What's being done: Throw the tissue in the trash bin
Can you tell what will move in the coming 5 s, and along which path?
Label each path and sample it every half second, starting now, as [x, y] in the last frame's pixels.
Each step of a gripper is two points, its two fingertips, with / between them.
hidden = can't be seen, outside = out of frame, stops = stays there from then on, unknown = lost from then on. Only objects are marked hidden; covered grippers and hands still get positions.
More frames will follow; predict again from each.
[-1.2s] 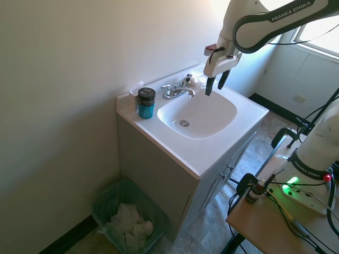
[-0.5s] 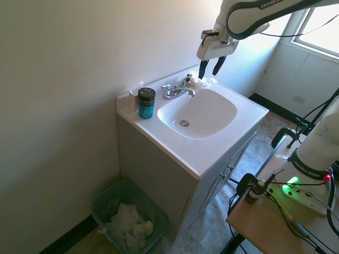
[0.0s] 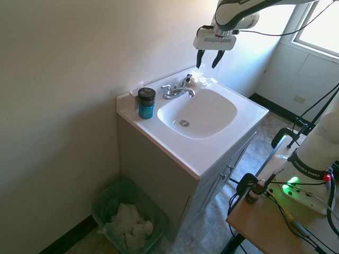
crumpled white tissue: [207, 81] [207, 81] [207, 81] [207, 81] [207, 81] [207, 81] [206, 81] [205, 81] [205, 67] [202, 55] [185, 60]
gripper: [213, 67]/[199, 68] [216, 70]/[202, 69] [214, 76]/[201, 75] [211, 79]/[197, 79] [209, 81]/[196, 81] [208, 82]/[195, 81] [205, 82]/[197, 81] [202, 80]/[200, 80] [203, 64]/[203, 64] [200, 50]/[200, 50] [180, 53]/[180, 53]

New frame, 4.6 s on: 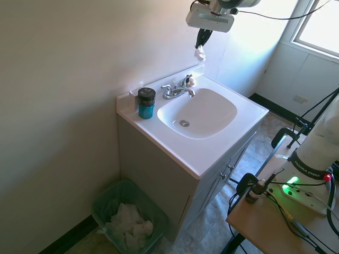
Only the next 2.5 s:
crumpled white tissue: [200, 53] [180, 63] [148, 92] [138, 126] [136, 140] [131, 188]
gripper: [198, 49]/[198, 49] [174, 59]/[174, 59] [138, 87]/[138, 87] [129, 125]/[129, 125] [128, 132]/[128, 132] [131, 130]/[125, 135]

